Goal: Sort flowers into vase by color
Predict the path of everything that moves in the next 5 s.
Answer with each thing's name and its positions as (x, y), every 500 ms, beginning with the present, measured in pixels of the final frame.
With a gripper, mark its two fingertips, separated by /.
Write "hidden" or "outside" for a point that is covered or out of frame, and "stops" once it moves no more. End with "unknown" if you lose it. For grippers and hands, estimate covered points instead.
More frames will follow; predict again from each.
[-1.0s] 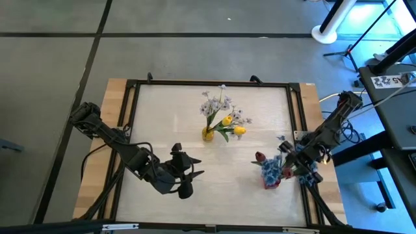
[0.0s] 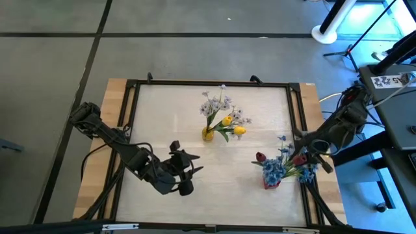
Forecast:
dark red tulip: (262, 161) (262, 161) (262, 161) (262, 161) (260, 164) (257, 173) (256, 177) stops
red tulip with green leaves: (293, 164) (292, 164) (292, 163) (296, 162) (293, 163) (286, 162) stops
blue hydrangea: (273, 172) (273, 172) (273, 172) (273, 172) (272, 173) (271, 179) (271, 183) stops
blue blossom sprig: (284, 153) (284, 153) (284, 153) (284, 153) (282, 154) (275, 155) (272, 155) stops
blue blossom sprig: (301, 174) (301, 173) (300, 173) (301, 173) (299, 174) (296, 172) (294, 169) stops
robot's left gripper: (200, 157)/(203, 166) (206, 164)/(208, 172) (211, 162)/(211, 170) (200, 145)/(199, 152) (196, 136)/(195, 143) (195, 138)/(193, 145) (193, 139)/(191, 146) (190, 123)/(189, 130) (188, 121)/(187, 128) (174, 122)/(174, 129) (171, 131)/(170, 138)
robot's right gripper: (293, 169)/(288, 162) (289, 168)/(285, 161) (287, 171)/(284, 165) (300, 163)/(295, 157) (297, 163)/(294, 157) (294, 178)/(290, 171) (305, 158)/(301, 151) (294, 140)/(293, 137) (260, 134)/(260, 134) (275, 107)/(275, 107) (269, 119)/(269, 119)

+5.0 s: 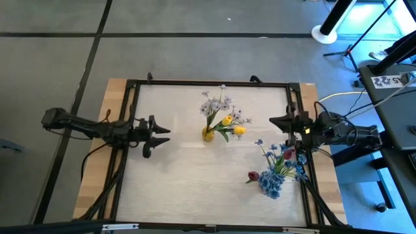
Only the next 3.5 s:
robot's right gripper: (269, 119)/(269, 119) (265, 125)/(265, 125) (261, 129)/(261, 129) stops

